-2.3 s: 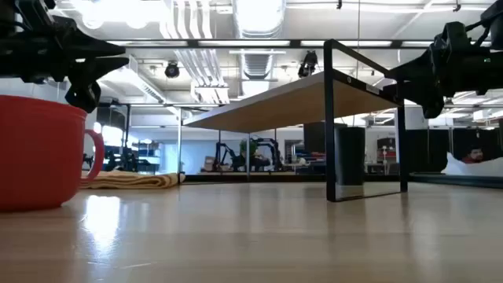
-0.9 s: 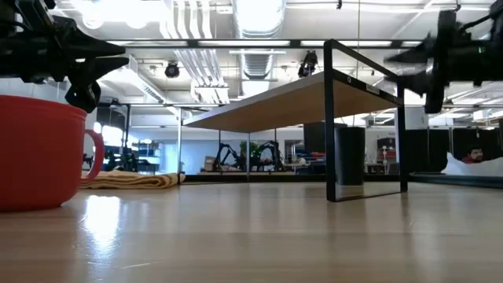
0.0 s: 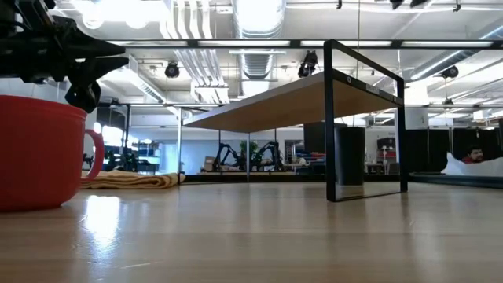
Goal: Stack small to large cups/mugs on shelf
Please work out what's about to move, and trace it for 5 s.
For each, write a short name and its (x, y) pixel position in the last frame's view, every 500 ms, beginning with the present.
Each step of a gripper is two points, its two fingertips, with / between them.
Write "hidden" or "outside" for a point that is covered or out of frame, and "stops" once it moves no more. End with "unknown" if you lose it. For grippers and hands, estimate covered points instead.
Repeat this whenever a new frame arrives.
dark tall cup: (350, 156) (350, 156) (350, 156) (350, 156) (350, 156) (351, 156) (349, 128) (336, 85) (309, 82) (286, 78) (265, 74)
robot's left gripper: (126, 66)/(124, 59) (126, 66)/(124, 59) (127, 67)/(124, 60) (127, 67)/(124, 60) (127, 67)/(124, 60) (127, 67)/(124, 60) (127, 67)/(124, 60) (127, 66)/(124, 59) (111, 72)/(106, 65) (125, 48)/(122, 42) (134, 37)/(133, 33)
robot's right gripper: (394, 6)/(410, 4) (384, 30)/(397, 30) (400, 84)/(421, 85) (362, 120)/(381, 121) (351, 138)/(367, 138) (355, 145)/(361, 145) (360, 124)/(360, 124) (343, 81)/(343, 81) (320, 72)/(320, 72) (301, 77)/(302, 77) (277, 70)/(277, 70)

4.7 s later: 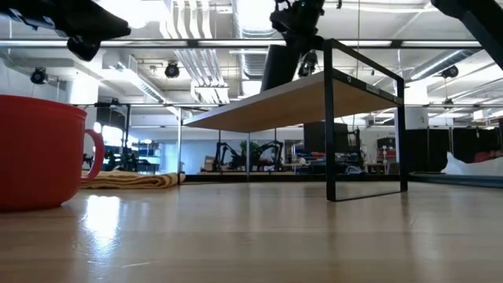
dark tall cup: (278, 75) (256, 72) (245, 56) (237, 48) (242, 69) (244, 69) (243, 71) (242, 78) (239, 86) stops
robot's left gripper: (134, 36)/(132, 31) (135, 33)/(134, 29) outside (148, 15)/(150, 10) (170, 25)/(172, 20) (196, 54)/(198, 51) (221, 81)/(222, 78) (222, 91)/(223, 88) (221, 94)/(223, 91) (218, 99)/(219, 97) (205, 75)/(205, 71)
robot's right gripper: (290, 69)/(290, 69) (270, 66)/(270, 66) (269, 58)/(269, 58) (252, 51)/(252, 51) (255, 65)/(255, 65) (258, 66)/(258, 66) (253, 64)/(253, 64) (241, 69)/(244, 72) (241, 74)/(244, 76) (238, 67)/(242, 71) (290, 32)/(294, 36)

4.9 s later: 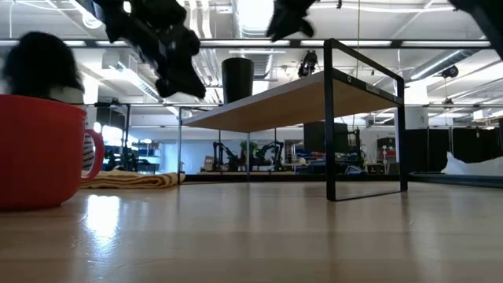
black rounded mug: hidden hidden hidden hidden hidden (501, 115) (479, 59) (403, 0) (316, 20) (280, 57) (280, 65)
robot's left gripper: (205, 90)/(205, 87) (198, 43)/(198, 38) (197, 53)/(195, 47) (203, 44)/(201, 37) (205, 50)/(205, 44) (207, 55)/(207, 49) (208, 57)/(208, 51) (209, 59)/(209, 53) (223, 37)/(224, 32) (244, 52)/(246, 48) (249, 64)/(251, 60)
robot's right gripper: (269, 37)/(273, 41) outside/(356, 2) outside outside outside outside outside outside (325, 39)/(326, 40) (286, 73)/(287, 73) (286, 81)/(286, 82)

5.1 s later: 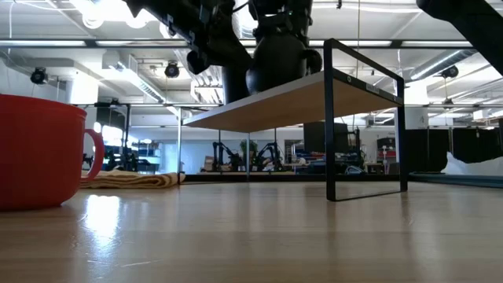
wooden shelf with metal frame: (294, 110) (303, 111) stops
robot's left gripper: (249, 64)/(251, 60) (251, 75)/(253, 71) (250, 74)/(252, 71) (250, 74)/(252, 70) (250, 74)/(252, 70) (249, 76)/(252, 72) (249, 77)/(251, 74) (243, 81)/(245, 78) (254, 64)/(256, 60) (253, 73)/(256, 69) (252, 79)/(254, 76)
robot's right gripper: (285, 83)/(286, 84) (284, 82)/(287, 84) (286, 63)/(290, 66) (309, 39)/(311, 40) (328, 74)/(328, 74) (311, 64)/(311, 64) (296, 59)/(296, 59) (307, 56)/(307, 56) (315, 65)/(315, 65) (306, 77)/(306, 77) (309, 73)/(309, 73)

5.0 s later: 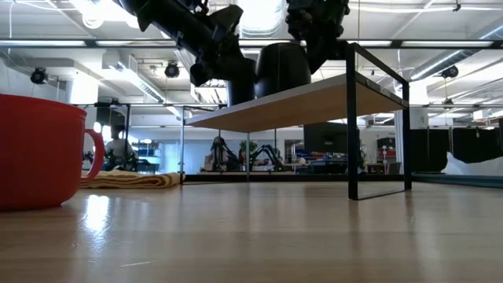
robot's left gripper: (252, 79)/(254, 76) (245, 79)/(248, 76) (242, 74)/(244, 71) (241, 76)/(244, 72) (248, 70)/(250, 66) (247, 76)/(250, 72) (240, 75)/(243, 72) (225, 63)/(228, 60) stops
robot's right gripper: (309, 73)/(309, 73) (315, 68)/(315, 68) (314, 66)/(314, 66) (309, 66)/(309, 66) (313, 60)/(313, 60) (302, 57)/(302, 57) (308, 59)/(308, 59) (305, 61)/(305, 61) (298, 61)/(298, 61) (308, 64)/(308, 64) (302, 75)/(302, 75)

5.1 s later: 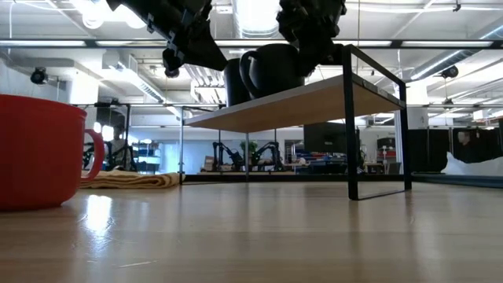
robot's left gripper: (223, 65)/(226, 62) (221, 72)/(224, 69) (221, 67)/(224, 63) (239, 71)/(242, 67) (246, 75)/(249, 72) (245, 77)/(247, 74) (226, 73)/(228, 70) (179, 60)/(181, 54) (130, 53)/(132, 45) (53, 77)/(56, 71) (63, 127)/(67, 127)
robot's right gripper: (302, 76)/(302, 76) (296, 75)/(296, 75) (308, 76)/(308, 76) (304, 72)/(304, 72) (303, 72)/(303, 72) (300, 72)/(300, 72) (308, 72)/(308, 72) (317, 63)/(317, 64) (319, 53)/(323, 59) (319, 49)/(322, 55) (318, 51)/(320, 55)

